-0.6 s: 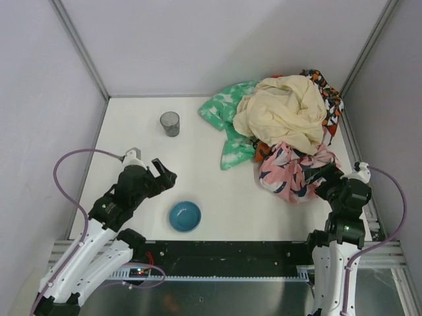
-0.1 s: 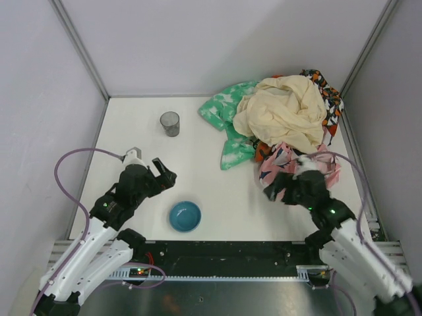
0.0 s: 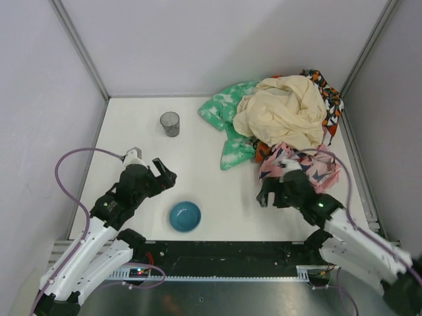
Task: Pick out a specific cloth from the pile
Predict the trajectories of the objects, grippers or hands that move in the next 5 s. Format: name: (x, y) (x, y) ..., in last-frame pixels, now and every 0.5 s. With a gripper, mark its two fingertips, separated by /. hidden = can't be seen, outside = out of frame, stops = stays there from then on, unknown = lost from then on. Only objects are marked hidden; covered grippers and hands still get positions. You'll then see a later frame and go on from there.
grey cloth: hidden hidden hidden hidden hidden hidden (292, 121) (276, 128) (249, 130) (248, 129) (239, 134)
cream cloth: (282, 111) (282, 111) (282, 110) (291, 98) (301, 82) (307, 72) (299, 78) (289, 81) (265, 82) stops
green and white cloth: (231, 122) (231, 122) (231, 122) (232, 119) (234, 115) (240, 111) (250, 112) (237, 114) (216, 113) (213, 114) (212, 116)
pink patterned cloth: (299, 170) (302, 167) (305, 164) (307, 145) (309, 125) (318, 110) (341, 117) (334, 130) (309, 136) (306, 138) (303, 140)
orange and black patterned cloth: (310, 112) (310, 111) (310, 111) (315, 112) (322, 114) (327, 115) hidden (305, 123) (281, 121) (277, 120) (273, 120)
left gripper: (156, 159)/(138, 149) (154, 159)/(137, 149) (153, 159)/(135, 149) (155, 155)/(137, 146) (158, 151)/(140, 142) (166, 147)/(149, 137) (185, 143)/(169, 132) (207, 135)/(193, 126) (232, 127)/(221, 119) (243, 126)/(236, 118) (240, 118)/(237, 111)
right gripper: (263, 207)/(257, 198) (259, 189)/(255, 179) (255, 172)/(252, 160) (257, 156)/(253, 142) (261, 142)/(257, 128) (279, 118)/(275, 103) (320, 98)/(316, 86) (305, 115)/(300, 104) (281, 118)/(275, 107) (284, 115)/(277, 107) (285, 117)/(277, 110)

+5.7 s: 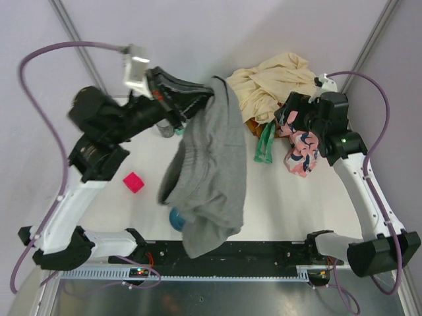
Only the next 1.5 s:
grey cloth: (208, 168) (252, 167) (261, 192) (258, 207)
pink patterned cloth: (301, 143) (305, 139) (309, 137) (309, 137)
left gripper: (213, 95)/(212, 89) (239, 156)/(240, 151) (242, 200)/(242, 194) (243, 196)/(243, 191)
right gripper: (286, 130)/(276, 120) (289, 147)/(279, 140) (287, 159)/(275, 152) (284, 162)/(272, 157)

